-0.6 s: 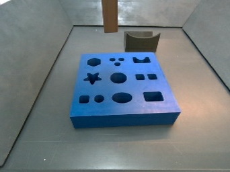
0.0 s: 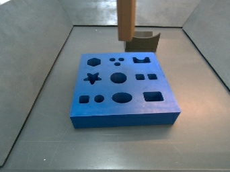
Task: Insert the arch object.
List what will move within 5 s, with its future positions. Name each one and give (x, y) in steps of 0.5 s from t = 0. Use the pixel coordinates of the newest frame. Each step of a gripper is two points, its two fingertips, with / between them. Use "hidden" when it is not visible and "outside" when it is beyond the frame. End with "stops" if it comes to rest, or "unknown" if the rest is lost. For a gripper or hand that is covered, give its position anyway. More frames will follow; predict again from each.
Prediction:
brown arch peg: (126, 5) (133, 13) (139, 20) (140, 27) (140, 31) (141, 34) (143, 33) (145, 35) (146, 41) (144, 48) (142, 52)
gripper: outside outside (140, 6)/(128, 3) (137, 15)/(130, 11) (133, 19)/(130, 15) (134, 24)/(132, 18) (135, 23)/(134, 18) (137, 23)/(137, 18) (140, 31)/(139, 25) (137, 38)/(137, 32) (135, 43)/(135, 37)

